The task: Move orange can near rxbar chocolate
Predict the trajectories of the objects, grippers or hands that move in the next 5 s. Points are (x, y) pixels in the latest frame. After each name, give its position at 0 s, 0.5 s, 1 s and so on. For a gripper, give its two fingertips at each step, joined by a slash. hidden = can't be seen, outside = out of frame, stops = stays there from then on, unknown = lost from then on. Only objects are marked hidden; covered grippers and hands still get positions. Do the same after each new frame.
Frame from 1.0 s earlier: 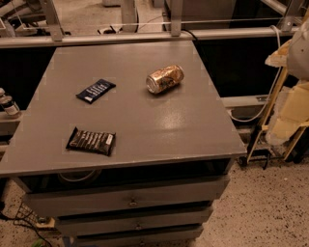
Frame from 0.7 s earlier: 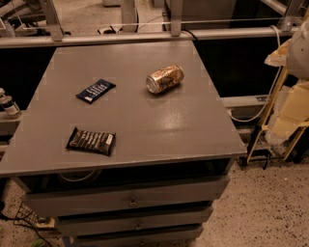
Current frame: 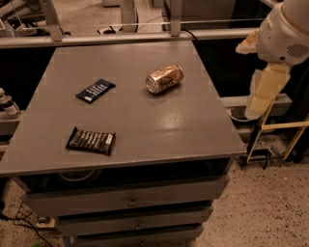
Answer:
orange can: (165, 79) (165, 79) (165, 79) (165, 79) (165, 79) (164, 80) (162, 82) (161, 79) (162, 73) (158, 77) (147, 79)
robot gripper: (251, 116)/(237, 50) (228, 103)/(213, 45) (208, 93)/(195, 40) (198, 95)/(186, 45) (187, 96)/(176, 50) (178, 96)/(170, 58) (173, 93)/(169, 72) (173, 91)/(170, 70) (176, 85)/(172, 65) (173, 89)/(170, 67) (163, 91)/(159, 70)

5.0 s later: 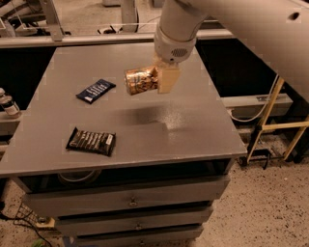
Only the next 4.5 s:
orange can: (147, 79) (127, 90) (115, 104) (115, 112) (116, 114) (116, 114) (116, 117) stops
robot gripper: (163, 91)/(159, 70) (145, 102)/(142, 81) (132, 115)/(129, 95) (131, 124)/(128, 103) (131, 127)/(130, 106) (131, 127)/(130, 106) (134, 134)/(131, 97) (137, 141)/(134, 88) (141, 140)/(138, 87) (170, 133)/(165, 79)

